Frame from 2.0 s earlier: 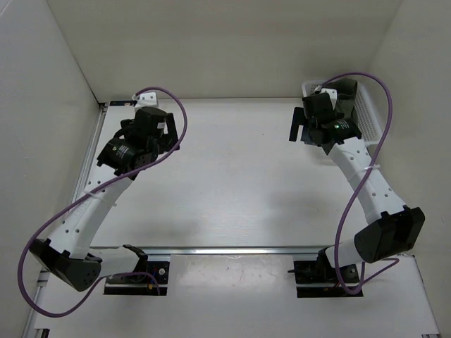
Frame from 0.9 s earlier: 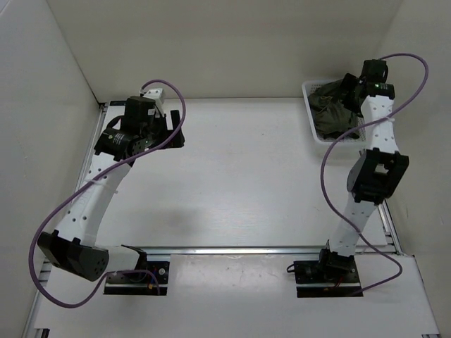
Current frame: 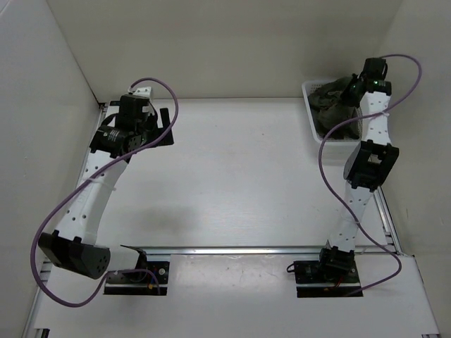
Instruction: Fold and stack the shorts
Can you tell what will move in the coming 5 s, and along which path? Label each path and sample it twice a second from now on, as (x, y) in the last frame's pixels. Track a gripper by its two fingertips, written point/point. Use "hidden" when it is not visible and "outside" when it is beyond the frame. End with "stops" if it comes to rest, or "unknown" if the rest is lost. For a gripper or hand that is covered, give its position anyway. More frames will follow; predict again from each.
olive green shorts: (334, 108) (280, 144) (237, 180) (227, 191) (225, 194) (221, 181) (220, 131) (214, 154) (216, 166) (217, 170) (216, 170)
robot's left gripper: (144, 140)/(170, 137) (129, 150)/(155, 143) (133, 152)/(156, 144) (176, 209)/(196, 203) (193, 221)/(208, 216) (190, 199)/(190, 199) (149, 108)/(149, 108) (151, 78)/(155, 76) (160, 148)/(173, 143) (189, 230)/(211, 224) (202, 225)/(203, 225)
robot's right gripper: (339, 101)/(339, 101) (317, 42)/(317, 42) (248, 134)/(269, 135) (250, 202)/(272, 197) (240, 225)/(261, 217) (246, 194)/(246, 194) (281, 106)/(281, 106) (287, 101)/(287, 101) (276, 143)/(299, 144) (275, 178)/(297, 182) (275, 177)/(297, 181)

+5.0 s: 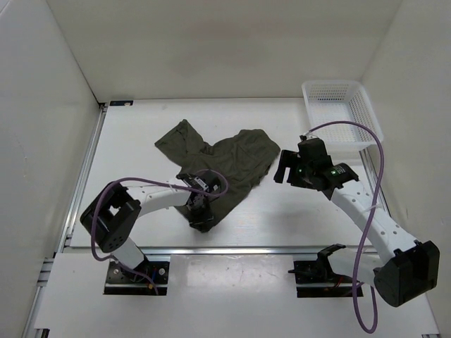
olive green shorts: (217, 170) (211, 168) (211, 168) (211, 167) (212, 164) (212, 155) (214, 142) (211, 131) (217, 170) (226, 171) (228, 177)
robot's left gripper: (201, 229)/(207, 227) (162, 201)/(179, 190) (163, 224)/(177, 208) (172, 220)/(178, 212) (176, 198)/(176, 198) (169, 174)/(169, 174) (153, 145)/(153, 145) (126, 101)/(126, 101) (89, 126)/(89, 126) (146, 104)/(155, 99) (164, 139)/(171, 135)
robot's right gripper: (275, 177)/(297, 181) (275, 179)/(297, 183) (275, 179)/(296, 183) (271, 182)/(292, 186) (268, 174)/(282, 184) (263, 163)/(266, 166) (274, 129)/(274, 129) (299, 101)/(299, 101) (341, 130)/(341, 130) (294, 123)/(297, 123) (283, 134)/(294, 136)

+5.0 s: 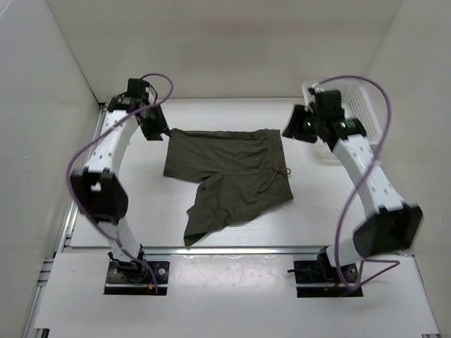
robot's left gripper: (164, 139)/(171, 135) (180, 202)/(191, 198) (190, 206)/(198, 203) (201, 208)/(210, 206) (193, 207)/(193, 207) (155, 186)/(176, 181) (166, 191)/(170, 190) (197, 225)/(206, 223) (192, 213)/(201, 213) (181, 227)/(194, 224) (166, 179)/(179, 172)
robot's right gripper: (283, 134)/(294, 136) (277, 200)/(294, 211) (276, 200)/(277, 201) (284, 194)/(284, 194) (286, 194)/(286, 194) (288, 194)/(288, 194) (288, 194)/(289, 194) (289, 194)/(289, 194) (290, 194)/(290, 194) (291, 194)/(291, 194) (292, 198)/(293, 198)

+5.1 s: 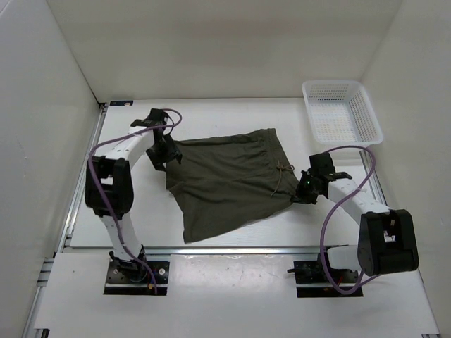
olive green shorts: (228, 182) (229, 181) (226, 176) (221, 169) (219, 167) (219, 167) (221, 167) (223, 165) (223, 163) stops
robot's left gripper: (167, 171)/(179, 163) (168, 163)/(175, 159) (171, 139)/(180, 135) (144, 118)/(162, 108) (156, 211)/(173, 200) (169, 238)/(187, 227) (181, 232)/(186, 229) (185, 206)/(185, 206) (183, 197)/(184, 197) (178, 197)/(178, 197) (176, 197)/(176, 197)
robot's right gripper: (292, 199)/(293, 199) (292, 202)/(293, 202) (285, 194)/(286, 195) (278, 185)/(278, 185) (273, 188)/(273, 189) (274, 185)/(274, 185) (276, 187)/(276, 187) (281, 190)/(293, 200) (278, 195)/(284, 201) (280, 189)/(280, 189) (275, 191)/(277, 192)

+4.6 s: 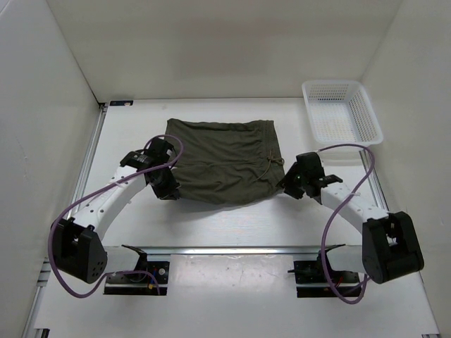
olive green shorts: (223, 162) (224, 160) (225, 157) (227, 150) (228, 143) (228, 143) (228, 143) (222, 129) (220, 143) (221, 164) (221, 164)
robot's left gripper: (177, 197)/(177, 197) (174, 197)/(174, 197) (167, 180)/(167, 179) (169, 131)/(170, 131) (165, 135)/(182, 125) (160, 150)/(179, 140) (166, 161)/(183, 153) (170, 149)/(170, 149) (155, 124)/(155, 124) (148, 166)/(162, 158) (165, 151)/(171, 148)
robot's right gripper: (278, 185)/(285, 190) (277, 190)/(277, 190) (288, 180)/(288, 180) (280, 143)/(280, 143) (266, 114)/(284, 123) (272, 143)/(292, 153) (269, 149)/(285, 160) (275, 142)/(275, 142) (275, 119)/(276, 119) (281, 148)/(298, 155) (266, 147)/(266, 147)

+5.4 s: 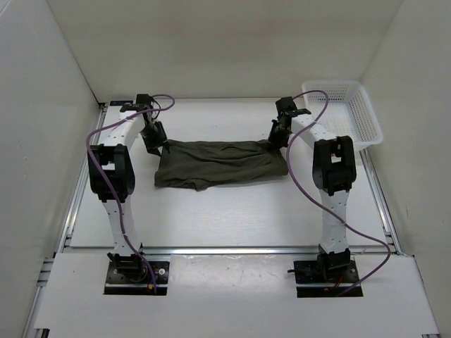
olive green shorts: (221, 163) (221, 163) (214, 160) (203, 155) (223, 158) (225, 163) (225, 163) (225, 163) (226, 163) (227, 160) (229, 158)
robot's left gripper: (161, 155)/(169, 152) (151, 177)/(169, 168) (171, 175)/(171, 174) (160, 129)/(161, 129) (224, 134)/(225, 134) (232, 158)/(254, 163) (199, 138)/(222, 136) (142, 149)/(162, 139) (140, 150)/(160, 140) (174, 158)/(193, 153) (196, 162)/(207, 160)
robot's right gripper: (269, 150)/(269, 150) (269, 116)/(289, 124) (275, 130)/(296, 138) (281, 142)/(302, 149) (282, 151)/(304, 158) (283, 160)/(305, 167) (266, 158)/(279, 160) (209, 162)/(224, 157) (231, 157)/(231, 157) (248, 128)/(262, 128) (260, 135)/(260, 135)

